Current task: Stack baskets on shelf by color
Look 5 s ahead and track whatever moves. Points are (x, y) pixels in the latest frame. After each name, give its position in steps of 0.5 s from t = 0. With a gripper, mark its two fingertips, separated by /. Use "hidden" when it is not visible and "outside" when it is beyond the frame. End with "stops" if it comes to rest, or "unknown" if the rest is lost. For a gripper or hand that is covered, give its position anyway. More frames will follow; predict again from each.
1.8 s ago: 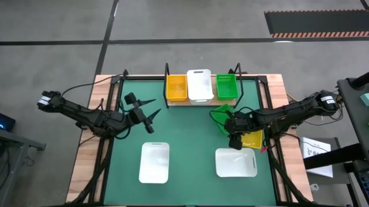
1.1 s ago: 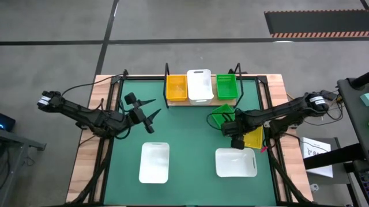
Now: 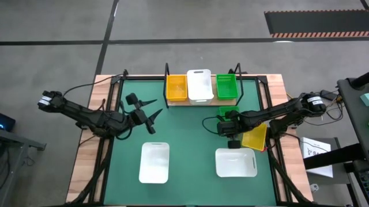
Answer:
green plastic basket: (229, 120) (224, 117) (227, 99) (223, 86) (227, 85) stops
robot's right gripper: (224, 133)/(224, 133) (221, 131)/(221, 131) (223, 112)/(223, 112) (219, 91)/(219, 91) (221, 91)/(221, 91) (222, 92)/(222, 90) (222, 89)/(222, 89) (222, 91)/(222, 91) (212, 114)/(212, 114) (215, 139)/(215, 139) (221, 146)/(221, 142)

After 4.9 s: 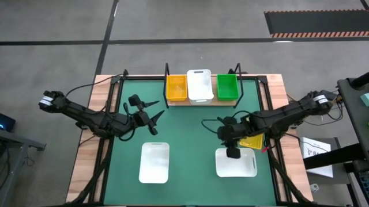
white plastic basket: (236, 163) (236, 163) (236, 163) (236, 163) (232, 159) (220, 152) (208, 152) (201, 128) (199, 93) (200, 79) (200, 79)
robot's right gripper: (221, 146)/(220, 142) (218, 162)/(221, 159) (215, 170)/(219, 166) (213, 169)/(217, 165) (211, 168)/(213, 166) (214, 171)/(214, 171) (216, 169)/(216, 169) (210, 150)/(210, 150) (202, 112)/(202, 112) (203, 91)/(203, 91) (201, 92)/(201, 92)

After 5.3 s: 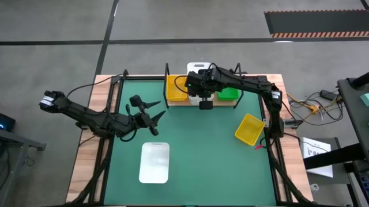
robot's left gripper: (161, 102)/(165, 110) (161, 102)/(165, 110) (161, 102)/(165, 110) (161, 102)/(165, 110) (161, 102)/(165, 110) (163, 101)/(168, 109) (174, 112)/(178, 120) (181, 116)/(184, 125) (184, 128)/(186, 137) (191, 137)/(193, 146) (189, 135)/(191, 144)
robot's right gripper: (201, 92)/(201, 92) (201, 92)/(201, 92) (201, 94)/(201, 94) (201, 97)/(201, 96) (203, 108)/(204, 104) (195, 140)/(195, 140) (203, 144)/(203, 144) (205, 145)/(205, 145) (207, 145)/(207, 145) (212, 141)/(212, 141) (234, 143)/(234, 143)

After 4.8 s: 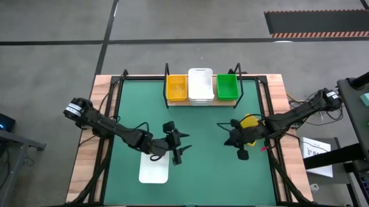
yellow plastic basket: (250, 129) (250, 129) (250, 129) (246, 131) (223, 128) (191, 121) (178, 89) (179, 77) (179, 77) (178, 80) (177, 80)
robot's left gripper: (189, 136)/(191, 145) (188, 133)/(190, 142) (187, 127)/(188, 136) (169, 112)/(172, 120) (158, 109)/(162, 117) (157, 109)/(161, 117) (156, 107)/(160, 116) stops
robot's right gripper: (223, 145)/(223, 145) (244, 143)/(244, 141) (242, 144)/(244, 140) (239, 145)/(239, 144) (224, 152)/(224, 152) (195, 138)/(195, 138) (179, 105)/(179, 105) (177, 90)/(177, 90) stops

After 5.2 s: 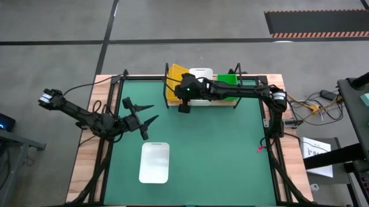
white plastic basket: (154, 163) (154, 163) (154, 163) (154, 163) (154, 163) (161, 160) (179, 153) (184, 151) (183, 151) (190, 126) (197, 102)
robot's left gripper: (154, 106)/(158, 115) (154, 106)/(158, 115) (154, 106)/(158, 115) (154, 106)/(158, 115) (163, 137)/(163, 143) (130, 172)/(130, 173) (157, 161)/(157, 161) (159, 146)/(159, 146) (167, 137)/(167, 137) (168, 137)/(168, 137) (159, 129)/(159, 129)
robot's right gripper: (176, 92)/(176, 92) (177, 92)/(177, 92) (175, 95)/(176, 91) (192, 134)/(192, 133) (194, 142)/(193, 142) (194, 140)/(194, 140) (195, 140)/(195, 140) (201, 158)/(197, 153) (194, 168)/(190, 162) (189, 167)/(189, 167) (195, 139)/(195, 139)

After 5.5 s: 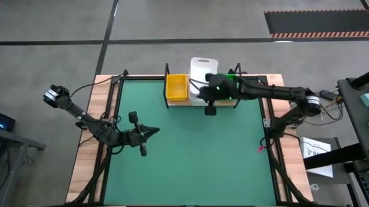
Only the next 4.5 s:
robot's left gripper: (159, 129)/(159, 129) (159, 129)/(159, 129) (159, 129)/(159, 129) (158, 129)/(158, 129) (157, 130)/(157, 130) (148, 129)/(148, 129) (148, 115)/(148, 115) (144, 116)/(144, 116) (145, 128)/(145, 128) (146, 129)/(146, 129)
robot's right gripper: (197, 96)/(197, 96) (195, 95)/(195, 95) (196, 96)/(196, 92) (184, 83)/(184, 81) (182, 79)/(182, 79) (197, 114)/(197, 114) (218, 115)/(218, 115) (233, 114)/(233, 114) (237, 116)/(237, 116) (233, 118)/(233, 118)

